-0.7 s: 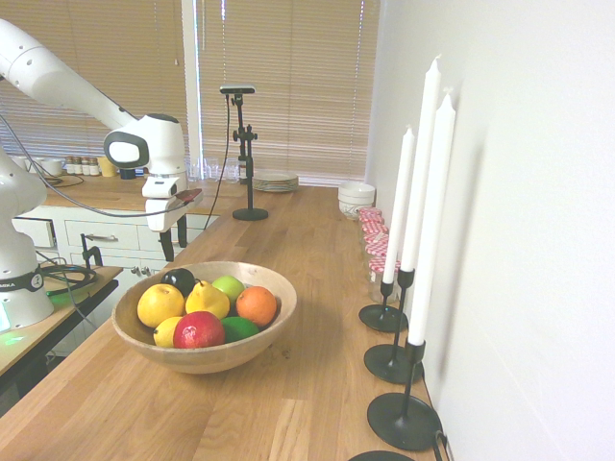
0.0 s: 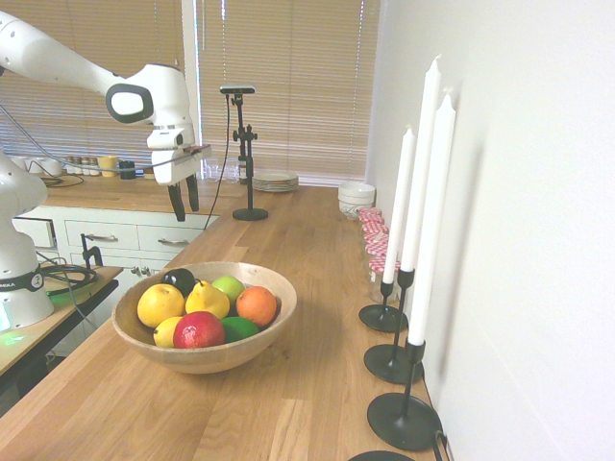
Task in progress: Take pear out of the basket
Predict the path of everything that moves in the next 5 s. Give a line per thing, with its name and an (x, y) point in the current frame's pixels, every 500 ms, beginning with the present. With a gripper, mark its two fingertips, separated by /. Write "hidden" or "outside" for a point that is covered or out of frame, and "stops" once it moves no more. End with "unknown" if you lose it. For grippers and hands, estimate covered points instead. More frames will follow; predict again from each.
yellow pear: (208, 302) (208, 302) (208, 302) (208, 302) (208, 302) (207, 301) (206, 301) (198, 303) (187, 272) (200, 205) (236, 167)
wooden bowl: (205, 316) (205, 316) (205, 316) (205, 316) (205, 316) (204, 316) (203, 317) (198, 321) (194, 327) stops
red apple: (199, 333) (199, 333) (199, 333) (199, 333) (199, 333) (198, 334) (196, 335) (177, 336) (150, 338) stops
orange: (256, 306) (256, 306) (256, 306) (256, 306) (256, 306) (255, 306) (254, 306) (248, 317) (240, 333) stops
green apple: (228, 292) (228, 292) (228, 292) (228, 292) (228, 292) (227, 292) (226, 293) (229, 300) (235, 310) stops
green lime: (236, 333) (236, 333) (236, 333) (236, 333) (236, 333) (236, 333) (235, 334) (219, 341) (197, 352) stops
dark avocado: (178, 283) (178, 283) (178, 283) (178, 283) (178, 283) (178, 283) hidden hidden (203, 284) stops
robot gripper: (181, 221)/(195, 211) (135, 222)/(161, 208) (108, 236)/(143, 219) (124, 272)/(158, 250) (164, 297)/(191, 272) (190, 307)/(212, 281) (190, 317)/(212, 291) (182, 325)/(205, 298) (170, 292)/(191, 265) (186, 222)/(201, 200) (230, 181)/(235, 169)

